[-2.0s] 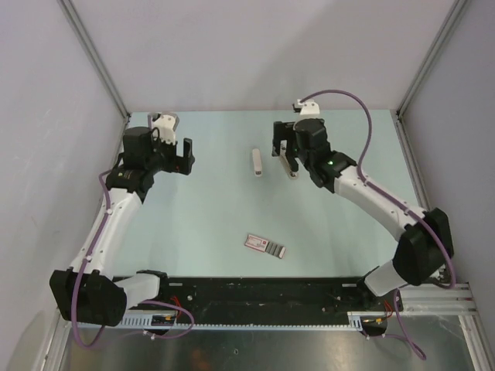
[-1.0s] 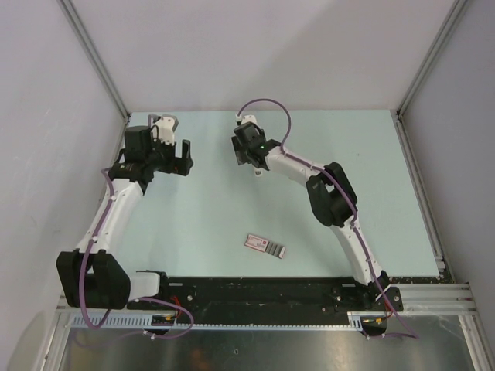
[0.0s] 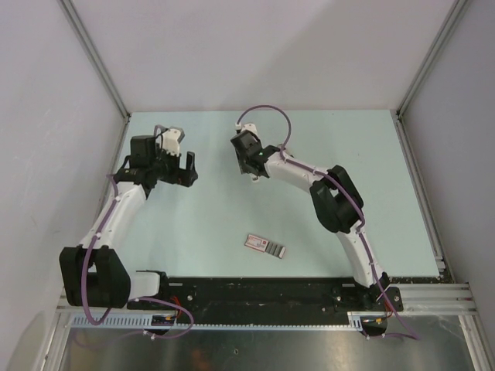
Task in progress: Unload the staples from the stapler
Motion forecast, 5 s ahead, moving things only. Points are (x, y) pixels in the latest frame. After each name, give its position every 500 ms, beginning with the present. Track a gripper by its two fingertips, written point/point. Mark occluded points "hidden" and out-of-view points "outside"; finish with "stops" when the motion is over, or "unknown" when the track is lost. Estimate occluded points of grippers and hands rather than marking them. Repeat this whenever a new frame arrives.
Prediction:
small white stapler: (254, 167) (254, 168) (254, 168) (252, 169) (223, 172) (208, 176) (207, 178) (209, 184) (213, 201) (208, 216) (210, 198)
robot's left gripper: (173, 169)/(196, 175) (172, 168)/(195, 176) (171, 168)/(194, 176) (172, 172)/(195, 180) (187, 183)/(206, 193) (195, 187)/(209, 196) (203, 195)/(207, 198) (201, 200)/(202, 200) (189, 205)/(189, 206) (183, 211)/(184, 212) (188, 205)/(188, 205)
robot's right gripper: (247, 167)/(256, 164) (246, 170)/(257, 167) (250, 172)/(260, 170) (250, 172)/(257, 170) (226, 175)/(233, 174) (210, 183)/(217, 183) (205, 184)/(212, 185) (207, 197)/(213, 197) (213, 211)/(219, 210) (225, 215)/(225, 215) (222, 220)/(231, 216)

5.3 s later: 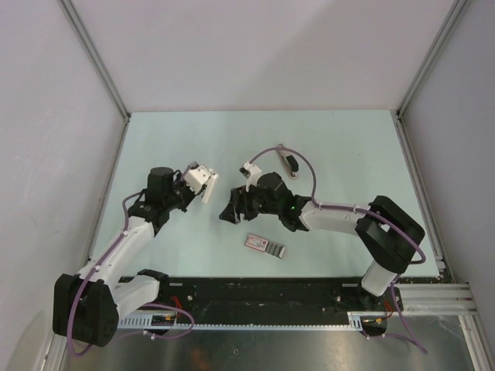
small white stapler: (210, 188) (214, 189) (216, 191) (216, 192) (217, 200) (218, 200) (216, 191) (210, 180) hidden (203, 179) (203, 179)
robot's left gripper: (193, 191)/(193, 192) (200, 199)/(200, 200) (201, 199)/(202, 200) (200, 200)/(201, 200) (190, 199)/(190, 200) (190, 199)/(190, 200) (208, 210)/(211, 215) (158, 152)/(183, 165) (158, 158)/(181, 166) (160, 165)/(182, 172) (166, 168)/(188, 176)
robot's right gripper: (220, 216)/(233, 210) (207, 203)/(222, 194) (208, 204)/(217, 199) (209, 203)/(213, 201) (214, 215)/(219, 212) (216, 219)/(220, 216) (211, 204)/(216, 202) (211, 187)/(217, 185) (214, 190)/(220, 188) (205, 191)/(216, 186) (213, 183)/(235, 175)

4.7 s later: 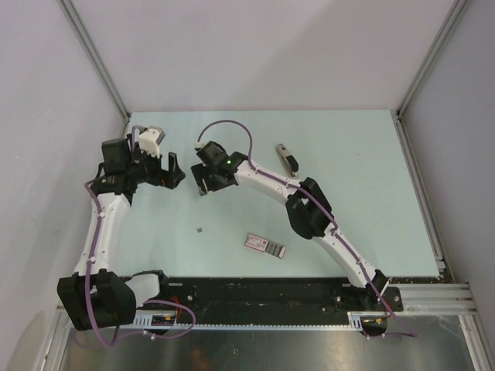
beige and black stapler: (288, 161) (288, 161) (288, 161) (285, 162) (267, 166) (250, 171) (240, 176) (239, 174) (239, 174) (240, 179) (251, 187)
robot's left gripper: (161, 167)/(184, 174) (175, 168)/(197, 179) (190, 171)/(210, 183) (190, 172)/(211, 184) (195, 179)/(215, 192) (214, 194)/(231, 205) (225, 195)/(239, 205) (230, 200)/(237, 205) (232, 201)/(233, 201) (225, 201)/(226, 201) (218, 193)/(219, 194)
robot's right gripper: (203, 193)/(219, 187) (244, 148)/(268, 143) (282, 160)/(302, 157) (285, 165)/(297, 163) (284, 168)/(290, 166) (248, 175)/(254, 175) (235, 187)/(241, 187) (233, 182)/(239, 183) (234, 189)/(240, 190) (237, 196)/(243, 196) (251, 203)/(257, 203)

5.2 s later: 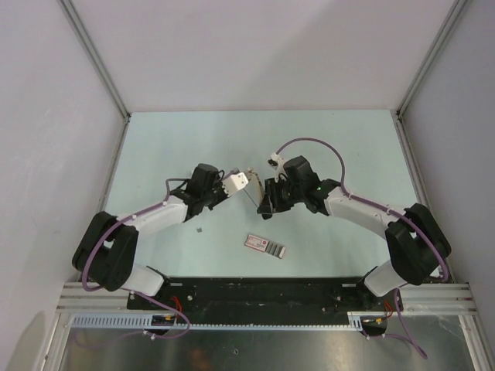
beige and black stapler: (256, 191) (258, 195) (261, 193) (266, 187) (273, 182) (279, 180) (279, 176) (279, 177) (280, 179) stops
robot's left gripper: (217, 192)/(218, 193) (214, 189)/(214, 190) (219, 192)/(220, 193) (245, 199)/(248, 207) (217, 167)/(233, 184) (207, 195)/(220, 213) (211, 206)/(218, 228) (218, 206)/(221, 225) (224, 208)/(225, 221) (223, 213)/(224, 216) (235, 186)/(235, 186)
robot's right gripper: (260, 210)/(265, 208) (268, 219)/(273, 217) (265, 213)/(271, 211) (253, 178)/(258, 178) (272, 171)/(278, 172) (279, 161)/(286, 161) (276, 160)/(283, 159) (280, 177)/(287, 177) (278, 172)/(292, 174) (278, 184)/(291, 184) (272, 201)/(285, 199)

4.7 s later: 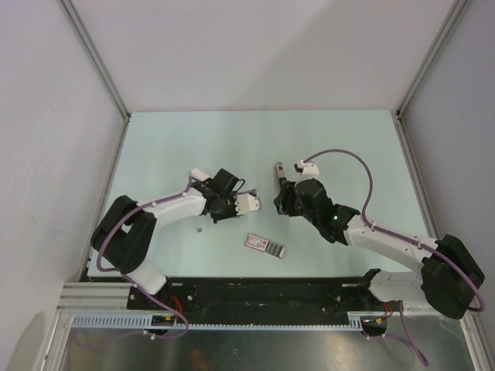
grey staple strip: hidden (220, 213) (220, 213) hidden hidden hidden hidden (261, 155) (271, 156) stops
robot's left gripper: (224, 214)/(224, 214) (234, 179)/(237, 186) (222, 198)/(226, 211) (220, 202)/(225, 218) (223, 210)/(225, 218) (224, 215)/(224, 215) (236, 192)/(237, 192) (266, 148)/(266, 148) (275, 154)/(275, 155) stops
robot's right gripper: (275, 200)/(287, 199) (274, 195)/(290, 193) (268, 207)/(288, 203) (269, 210)/(288, 206) (270, 209)/(287, 205) (270, 209)/(286, 205) (272, 203)/(290, 198) (267, 185)/(282, 176) (267, 166)/(277, 157) (267, 160)/(270, 157) (268, 160)/(270, 158)

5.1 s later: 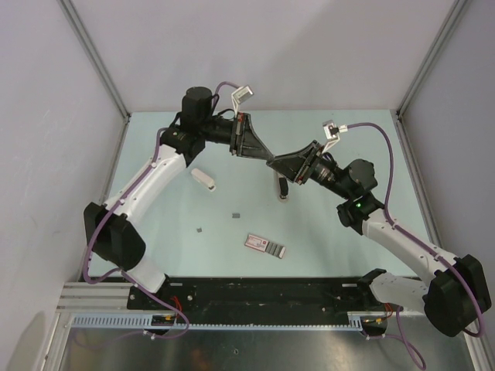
grey staple strip: (271, 159) (271, 159) (270, 158) (269, 159) (271, 163) (286, 193) (296, 215) (298, 218) (299, 220) (298, 223) hidden
robot's left gripper: (274, 157)/(274, 157) (273, 156)/(273, 157) (271, 155)/(271, 155) (271, 155)/(271, 155) (268, 156)/(270, 159) (253, 168)/(262, 179) (254, 202)/(259, 217) (259, 211)/(262, 225) (259, 219)/(262, 233) (250, 226)/(254, 240) (248, 224)/(252, 237)
robot's right gripper: (268, 160)/(269, 158) (268, 161)/(269, 159) (267, 162)/(270, 159) (267, 161)/(268, 160) (267, 166)/(268, 165) (285, 194)/(286, 194) (296, 219)/(298, 219) (297, 221)/(299, 220) (299, 222)/(301, 223) (294, 230)/(296, 230) (279, 247)/(281, 246)

